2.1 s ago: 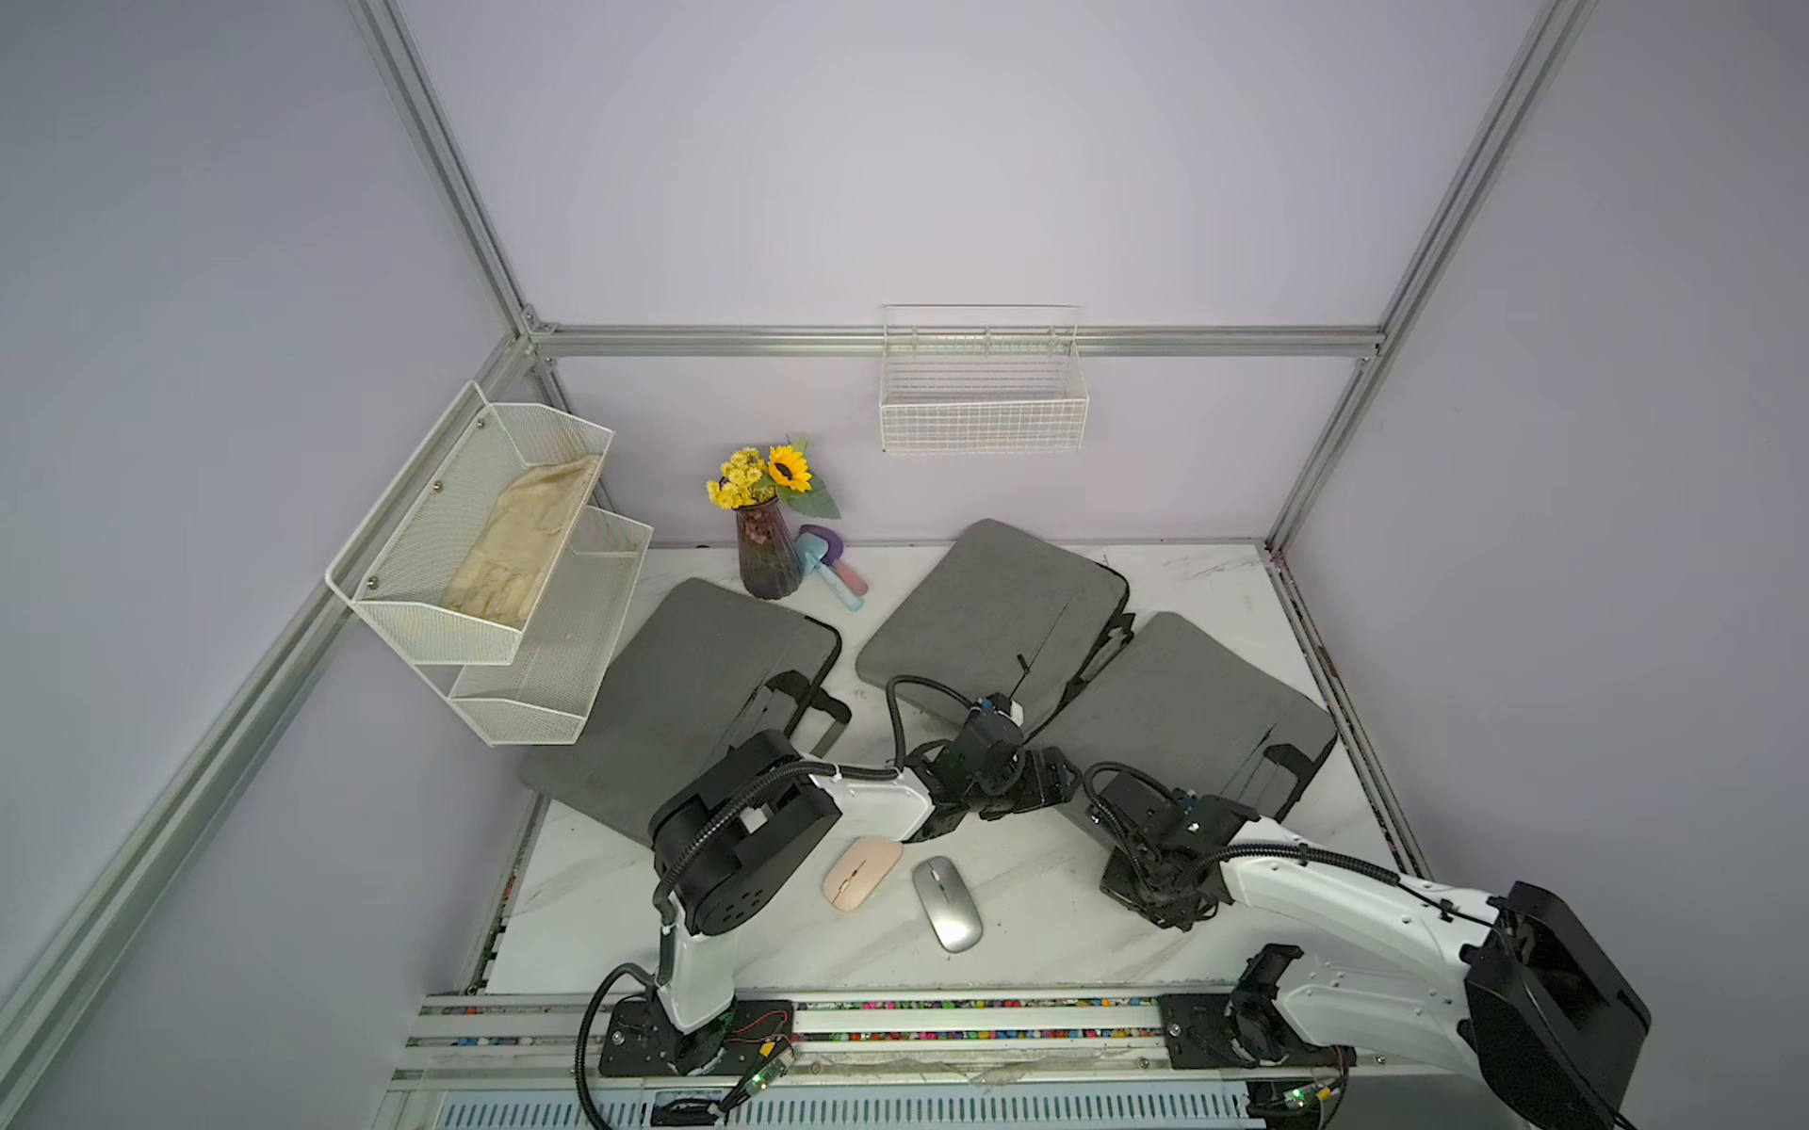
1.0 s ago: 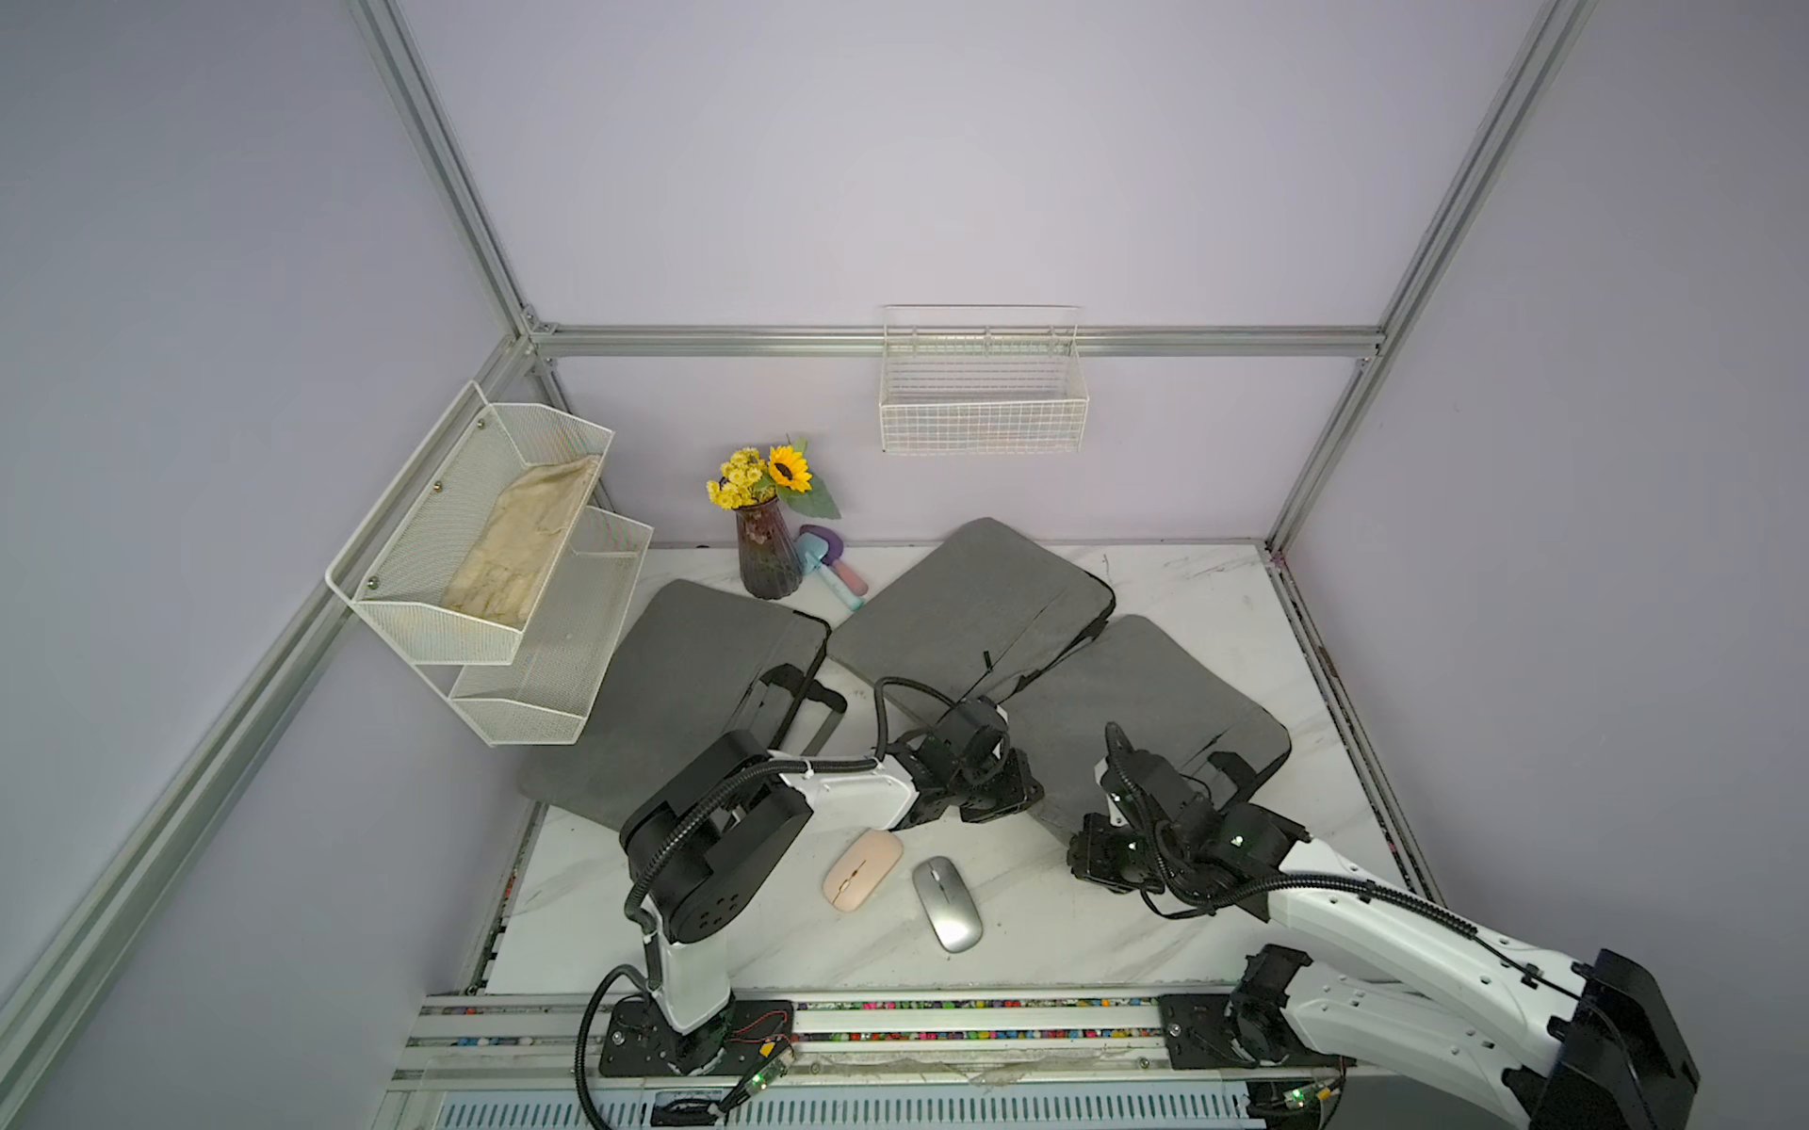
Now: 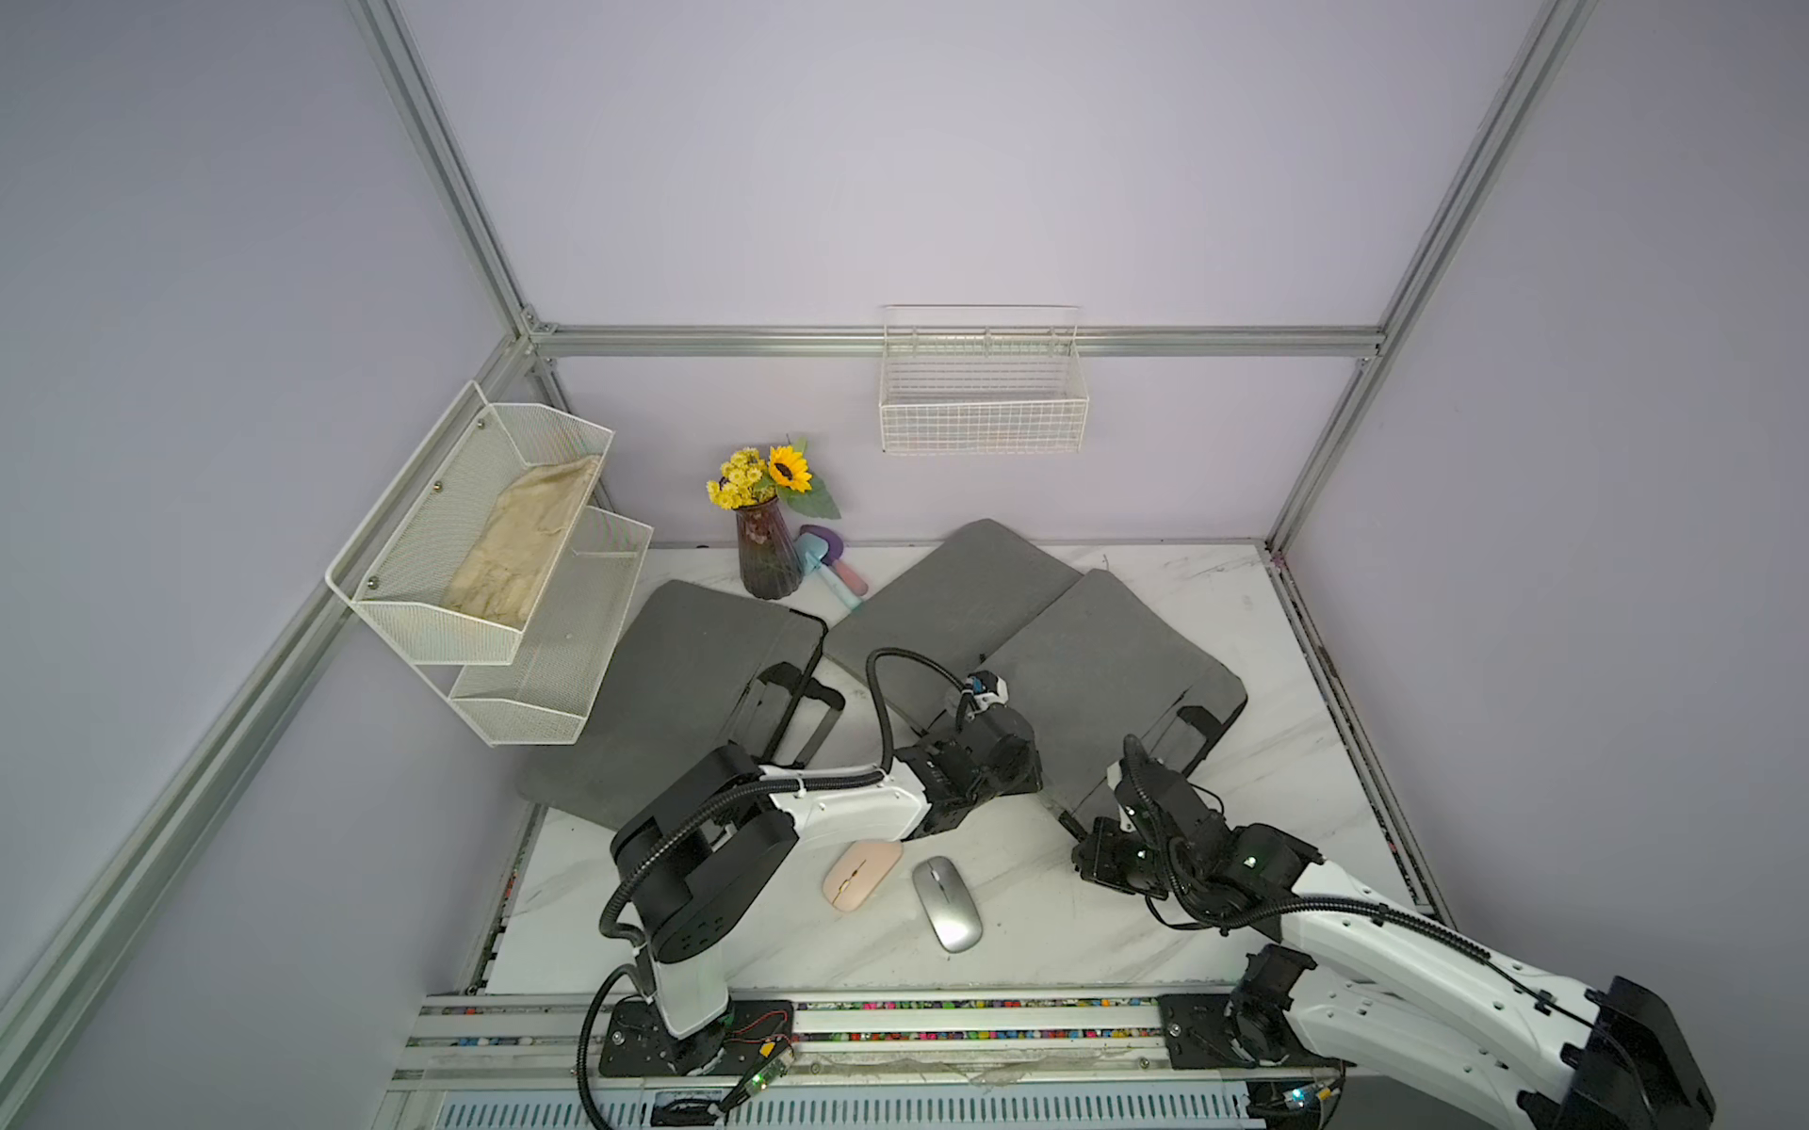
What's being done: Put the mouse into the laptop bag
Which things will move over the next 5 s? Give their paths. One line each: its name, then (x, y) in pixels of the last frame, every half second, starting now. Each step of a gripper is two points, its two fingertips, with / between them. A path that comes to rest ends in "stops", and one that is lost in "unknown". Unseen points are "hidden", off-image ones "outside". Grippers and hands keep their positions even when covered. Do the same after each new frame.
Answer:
grey laptop bag with zipper and handles: (1105, 703) (1105, 698) (1173, 740) (1162, 754) (1160, 758) (1149, 758) (1147, 750) (1141, 744) (1114, 725) stops
robot's left gripper: (1024, 751)/(1029, 751) (1007, 742)/(1012, 741) (1027, 719)/(1053, 719) (978, 738)/(1028, 729) (1009, 808)/(1033, 802) (1010, 795)/(1011, 795) (1004, 748)/(1005, 748) (990, 737)/(991, 736) (955, 658)/(956, 658) (985, 622)/(1041, 605) (987, 734)/(1048, 714)
robot's right gripper: (1073, 855)/(1074, 855) (1078, 858)/(1078, 858) (1035, 860)/(1036, 861) (1018, 844)/(1018, 844) (1009, 839)/(1010, 839) (1026, 848)/(1027, 848) (1045, 830)/(1046, 830) (1048, 825)/(1048, 825) (1065, 841)/(1066, 842) (1078, 850)/(1079, 850) (1066, 830)/(1067, 830)

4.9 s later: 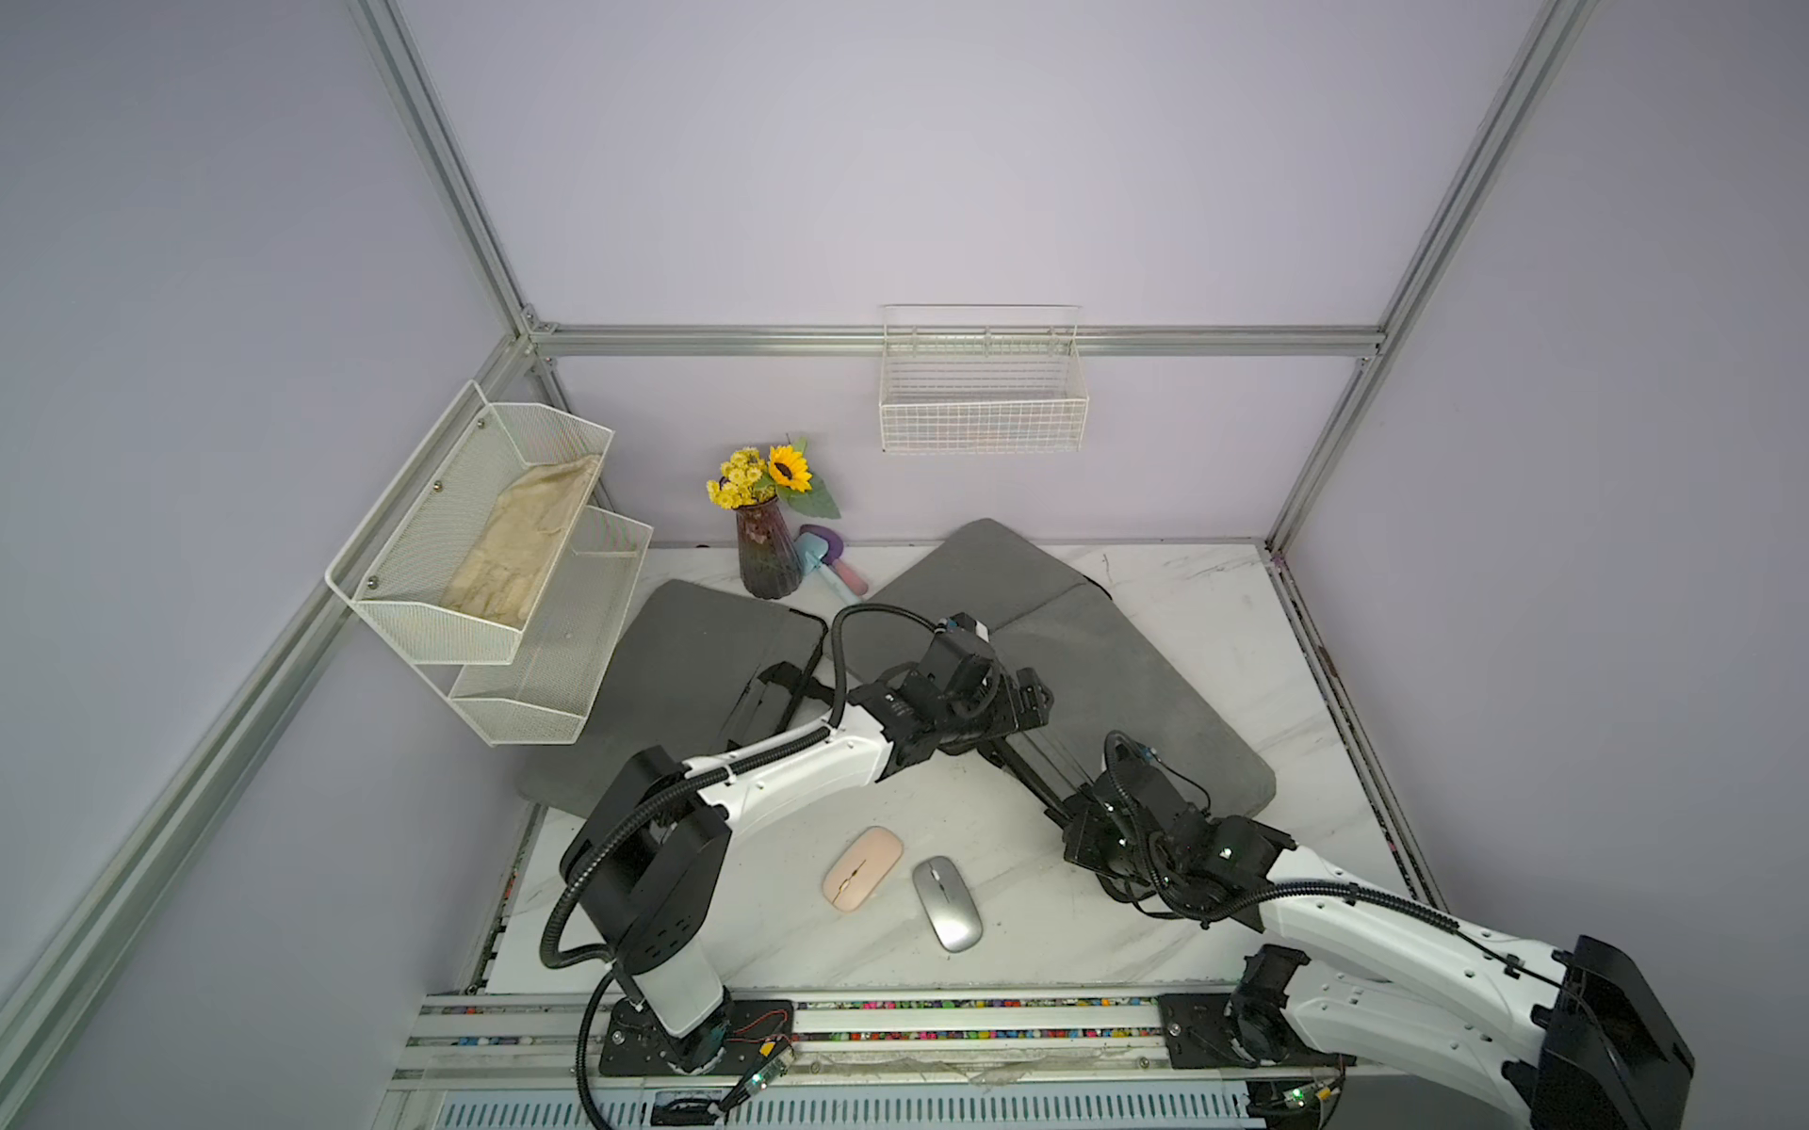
grey laptop bag with zipper and handles: (1111, 723) (1108, 720) (1162, 729) (1204, 729) (1190, 734) (1176, 744) stops
robot's left gripper: (989, 715)/(1051, 696) (1012, 788)/(1065, 770) (1088, 751)/(1093, 750) (1110, 719)/(1115, 718) (1062, 673)/(1108, 655) (1040, 764)/(1091, 749) (1066, 792)/(1068, 792) (1061, 777)/(1062, 777) (1055, 771)/(1060, 768) (1060, 823)/(1095, 816) (1069, 824)/(1070, 824)
robot's right gripper: (1066, 832)/(1067, 832) (1061, 822)/(1062, 823) (1086, 824)/(1086, 824) (1106, 839)/(1106, 839) (1089, 854)/(1090, 854) (1060, 849)/(1061, 849) (1053, 852)/(1053, 852) (1066, 858)/(1067, 858) stops

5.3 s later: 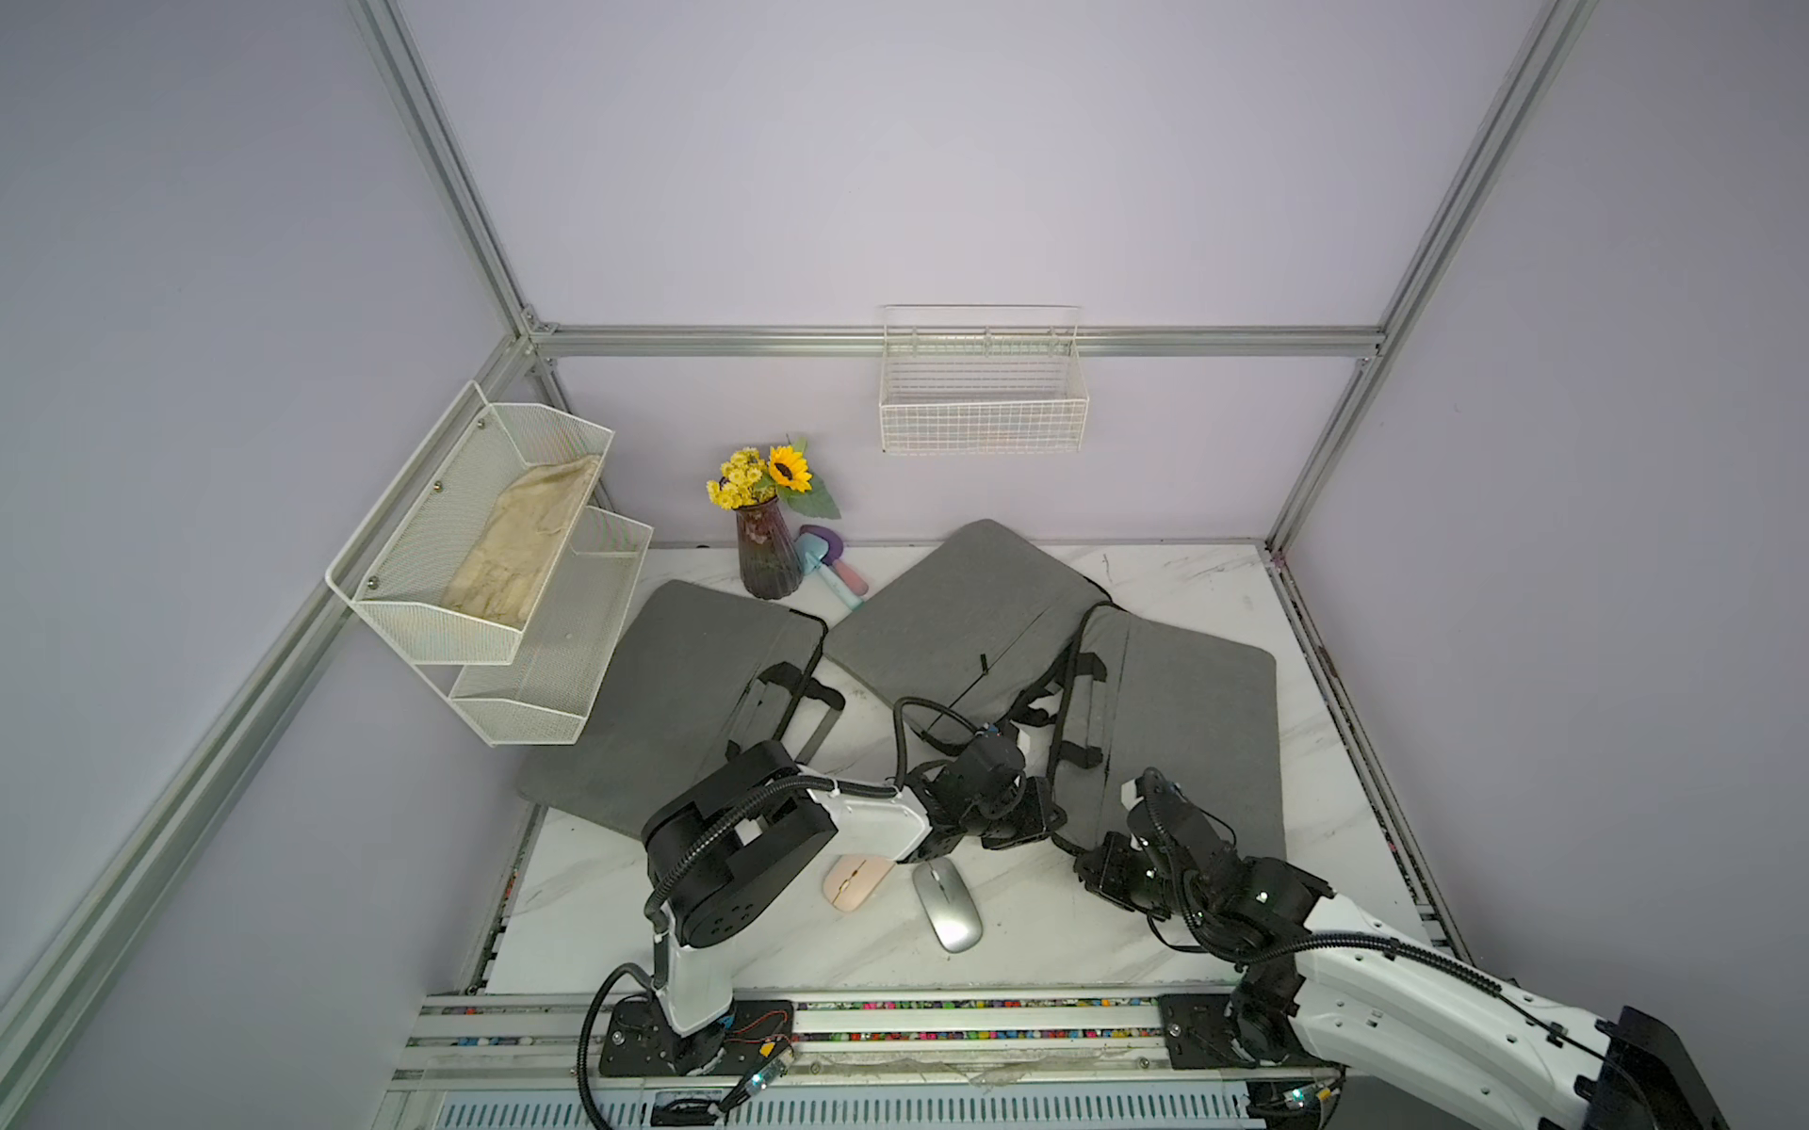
grey laptop bag with zipper and handles: (1170, 751) (1171, 751) (1174, 750) (1176, 749) (1169, 743) (1173, 739) (1191, 742) stops
robot's left gripper: (1059, 816)/(1061, 815) (1060, 806)/(1062, 805) (1066, 796)/(1067, 796) (1069, 800)/(1070, 799) (1062, 775)/(1064, 774) (1056, 770)/(1057, 769) (1098, 843)/(1124, 840) (1061, 806)/(1129, 800) (916, 868)/(986, 841) (881, 919)/(956, 896) (894, 920)/(968, 898)
robot's right gripper: (1077, 866)/(1077, 867) (1081, 861)/(1081, 862) (1084, 852)/(1084, 852) (1083, 851)/(1084, 852) (1084, 833)/(1084, 833) (1078, 838)/(1094, 844) (1090, 775)/(1132, 795) (1138, 714)/(1181, 745) (1127, 724)/(1164, 752) (1105, 700)/(1133, 718) (1105, 707)/(1128, 721)

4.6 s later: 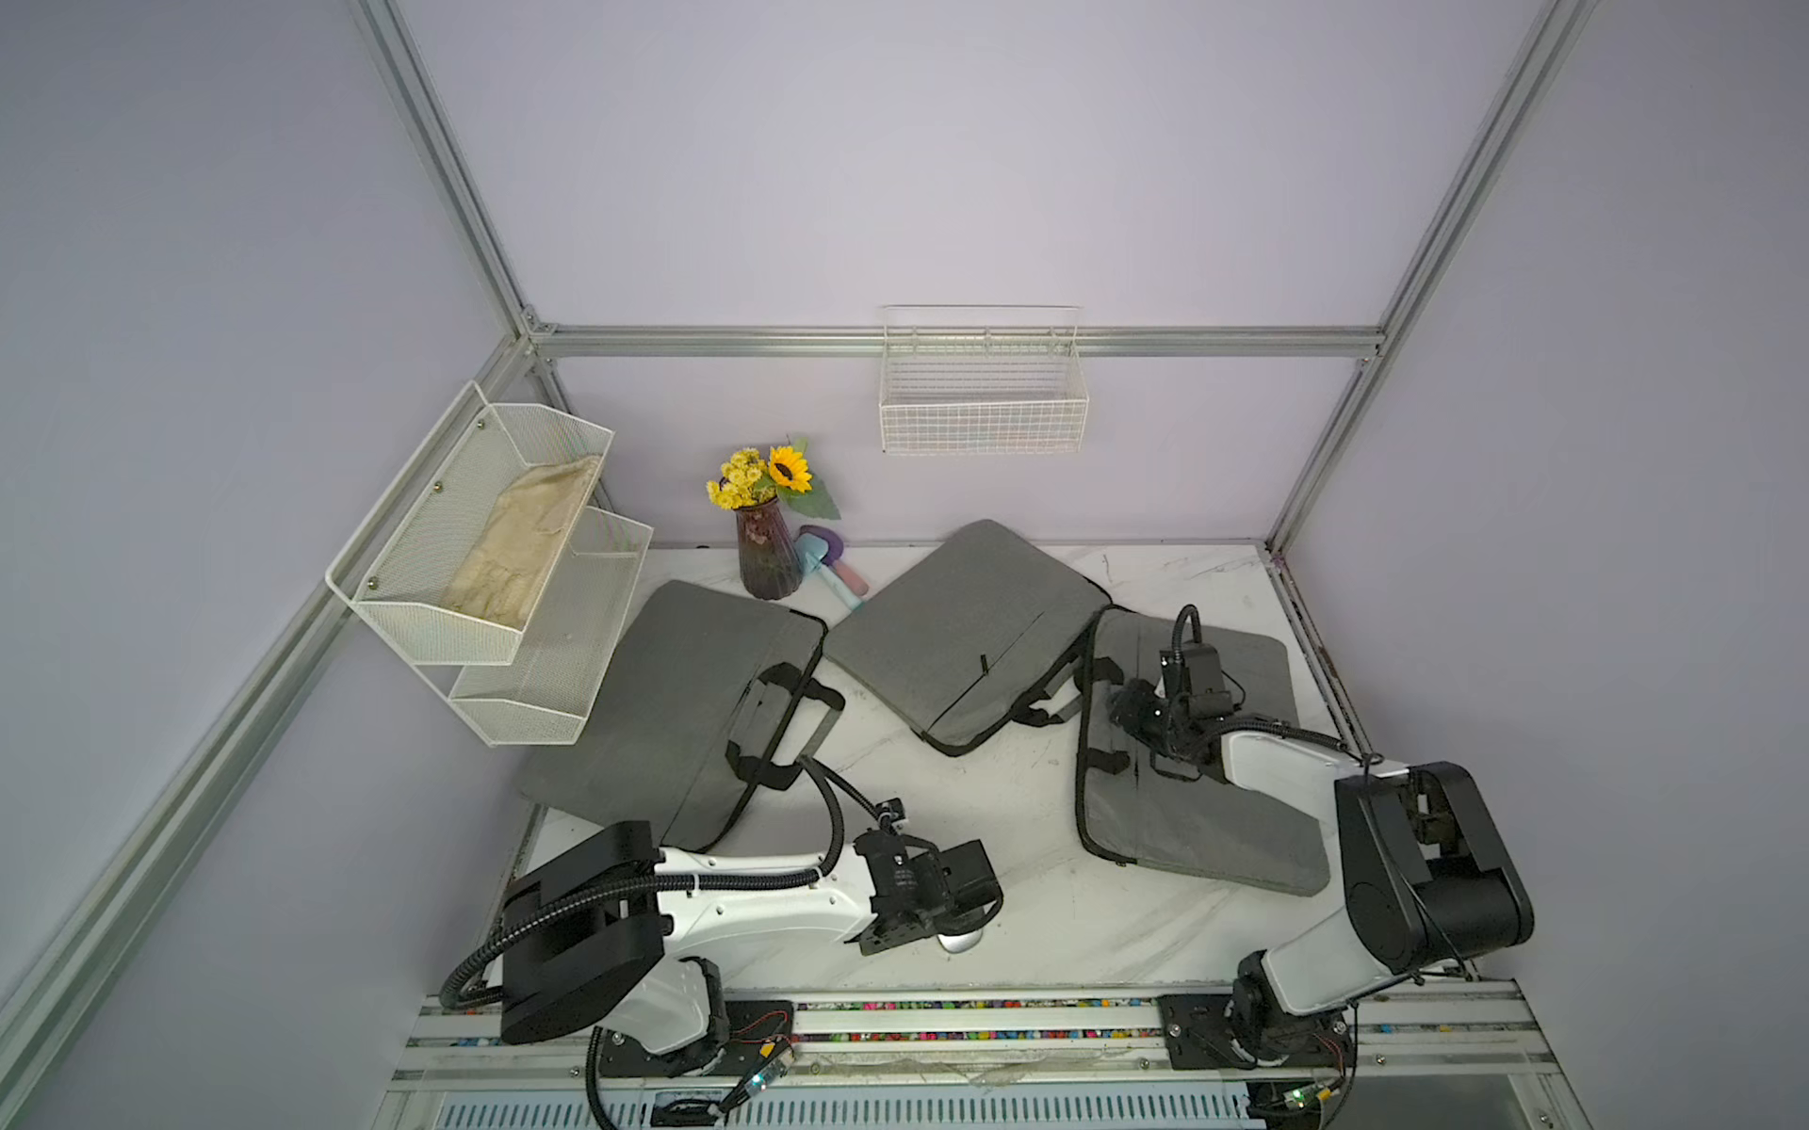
grey laptop bag with zipper and handles: (1196, 746) (1191, 748) (1176, 746) (1157, 758) (1139, 770) (1129, 781) (1135, 788) (1145, 788) stops
silver mouse: (947, 904) (947, 904) (947, 904) (950, 889) (953, 874) (955, 864) hidden (1029, 825) (1034, 830) stops
robot's left gripper: (886, 919)/(960, 897) (894, 920)/(968, 898) (895, 918)/(968, 898) (907, 911)/(954, 899) (911, 899)/(953, 890) (945, 829)/(987, 825) (985, 813)/(1026, 815) (1030, 821)/(1068, 824) (1022, 832)/(1073, 832) (1025, 831)/(1086, 831) (1038, 828)/(1093, 829)
robot's right gripper: (1106, 701)/(1132, 717) (1103, 710)/(1126, 723) (1108, 715)/(1109, 715) (1108, 714)/(1109, 714) (1099, 710)/(1100, 711) (1098, 723)/(1098, 724) stops

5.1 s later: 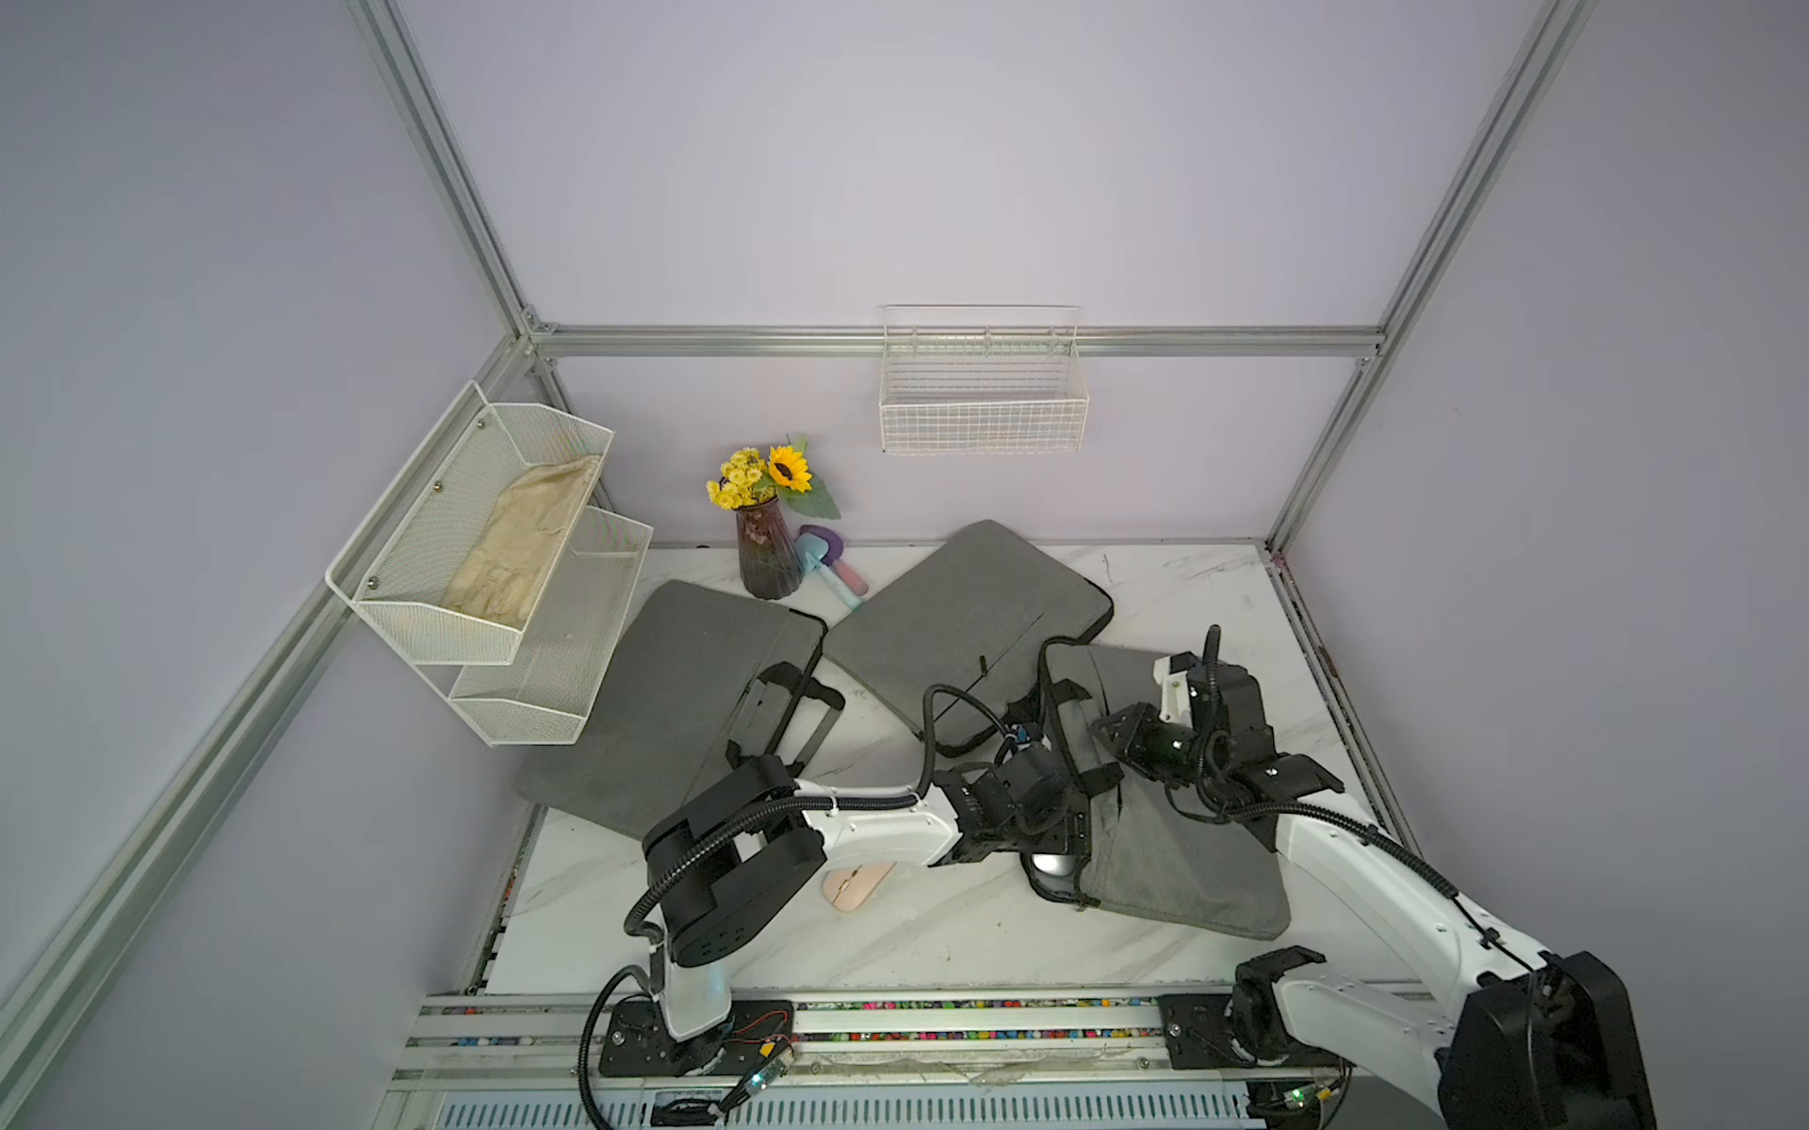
grey laptop bag with zipper and handles: (1150, 785) (1153, 783) (1153, 783) (1152, 783) (1151, 783) (1152, 783) (1183, 763) (1204, 749) stops
robot's left gripper: (1034, 828)/(1096, 829) (1018, 789)/(1089, 790) (947, 769)/(1021, 767) (904, 794)/(973, 799) (956, 871)/(1020, 891) (1008, 881)/(1067, 895) (1079, 833)/(1111, 837) (1096, 788)/(1132, 791) (1064, 792)/(1124, 799) (1084, 854)/(1140, 877) (1114, 885)/(1155, 898)
robot's right gripper: (1089, 726)/(1100, 733) (1090, 707)/(1121, 726) (1109, 710)/(1151, 739) (1106, 718)/(1150, 749) (1054, 794)/(1079, 807) (1047, 781)/(1073, 796) (1095, 751)/(1119, 771) (1104, 740)/(1134, 764) (1118, 747)/(1150, 771) (1126, 775)/(1149, 796) (1154, 771)/(1177, 795)

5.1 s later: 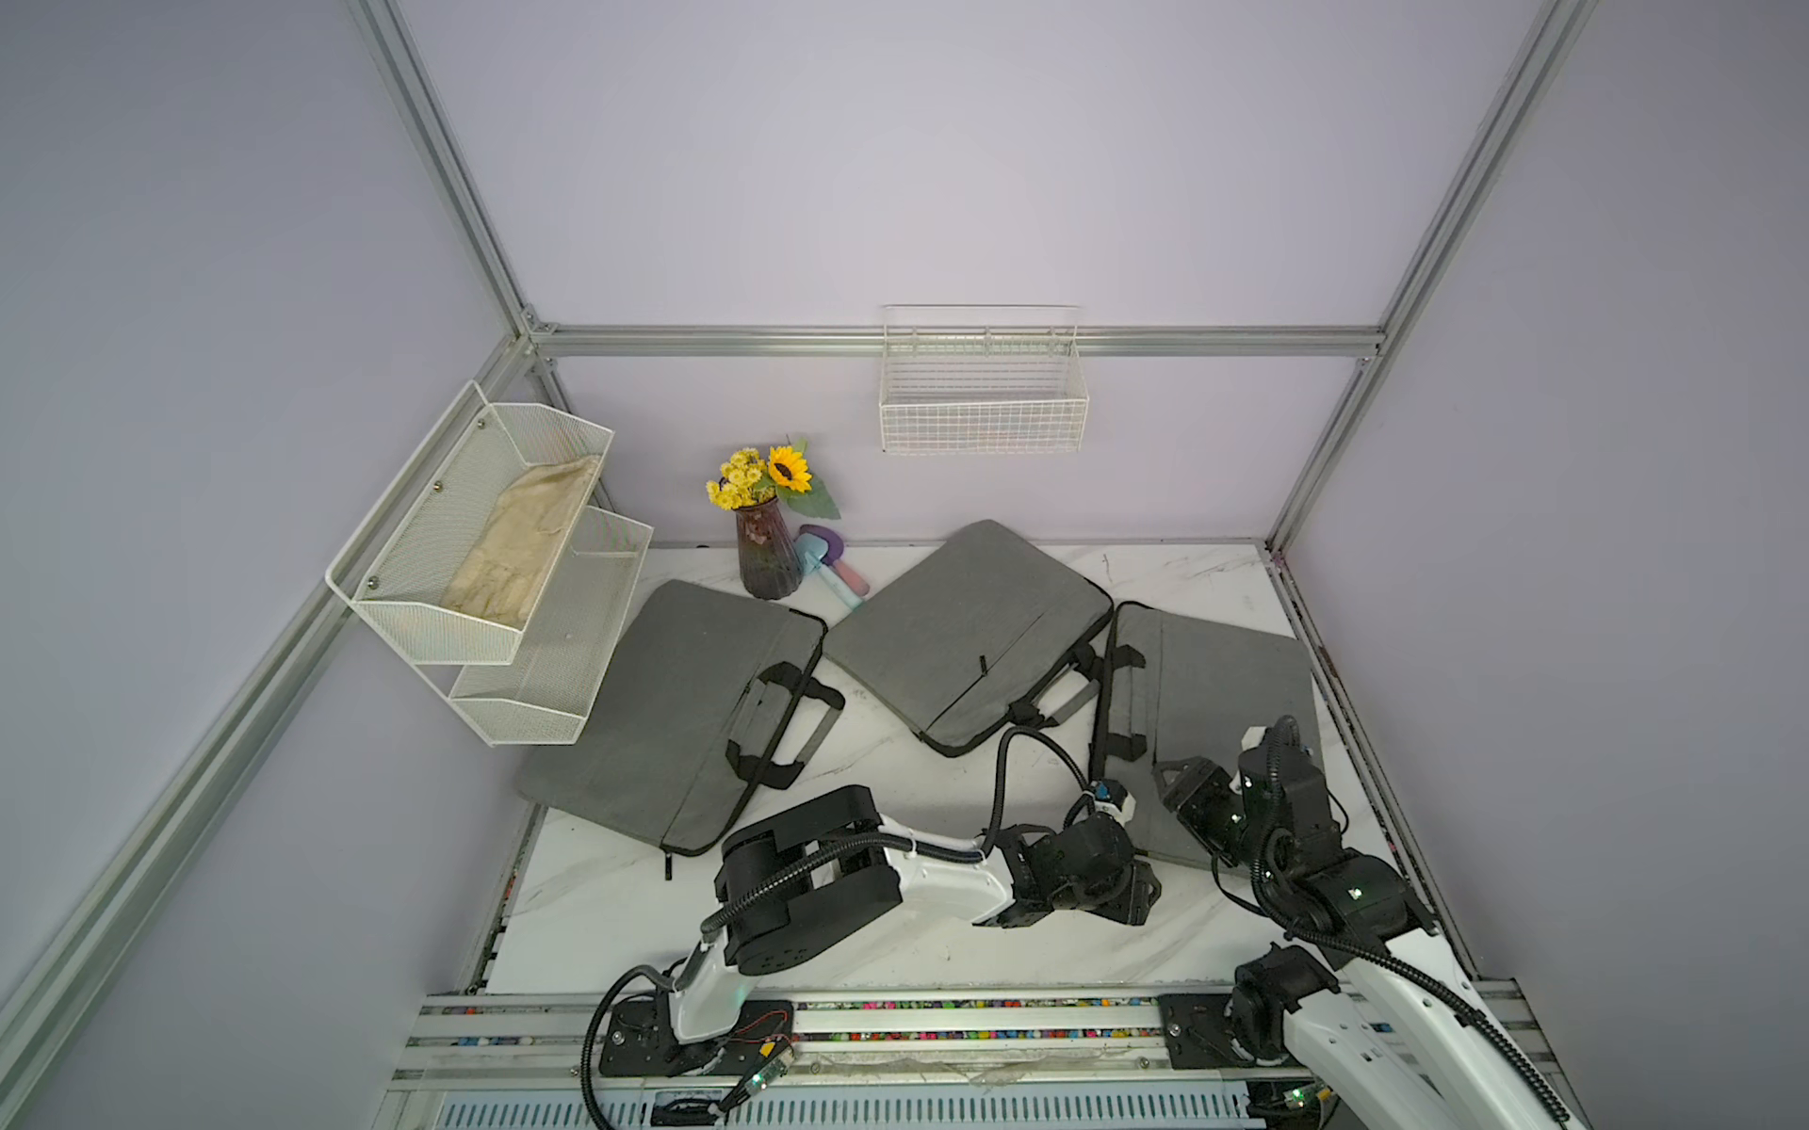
robot's left gripper: (1120, 881)/(1160, 893) (1121, 872)/(1147, 878) (1134, 871)/(1143, 873) (1134, 871)/(1135, 872) (1137, 858)/(1138, 858) (1138, 846)/(1140, 847) (1140, 846)/(1142, 846) (1141, 847)/(1142, 848) (1131, 845)/(1133, 846) (1093, 814)/(1098, 815) (1126, 852)/(1162, 875)
robot's right gripper: (1157, 767)/(1180, 792) (1164, 755)/(1188, 781) (1167, 753)/(1189, 780) (1165, 796)/(1185, 831) (1156, 849)/(1168, 888) (1141, 842)/(1152, 876) (1141, 824)/(1151, 866) (1140, 824)/(1147, 851) stops

